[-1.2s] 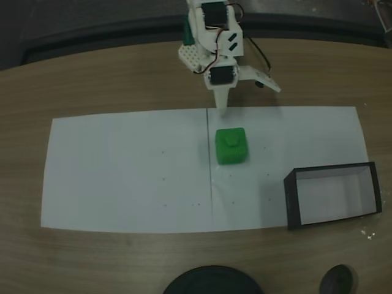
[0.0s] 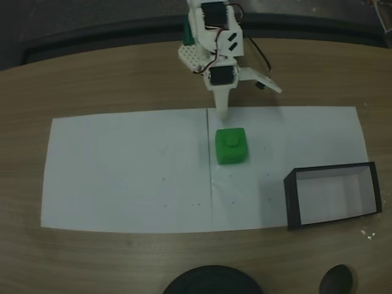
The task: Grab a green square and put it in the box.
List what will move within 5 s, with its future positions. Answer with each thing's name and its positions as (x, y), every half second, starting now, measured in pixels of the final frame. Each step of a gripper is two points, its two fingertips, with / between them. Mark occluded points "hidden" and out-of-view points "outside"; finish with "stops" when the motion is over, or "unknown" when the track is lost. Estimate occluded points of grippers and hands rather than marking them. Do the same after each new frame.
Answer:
green cube block: (232, 146) (232, 146) (232, 146) (232, 146) (232, 146) (231, 142) (251, 147) (286, 158) (322, 169) (325, 187) (318, 197)
white robot gripper: (221, 115)/(222, 119) (219, 113)/(226, 115) (220, 126)/(225, 143) (232, 135)/(239, 163) (233, 133)/(239, 164) (228, 130)/(231, 159) (247, 137)/(254, 162) (278, 147)/(292, 171) (309, 158)/(331, 180) (320, 165)/(349, 189) (306, 148)/(331, 168)

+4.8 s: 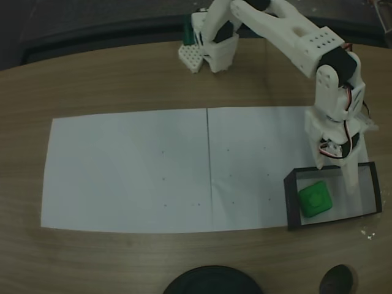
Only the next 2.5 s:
green cube block: (315, 199) (322, 195) stops
white robot gripper: (319, 168)/(352, 194) (287, 116)/(300, 128) (218, 65)/(221, 69) (208, 83)/(209, 85) (211, 120)/(212, 123) (220, 113)/(221, 116)

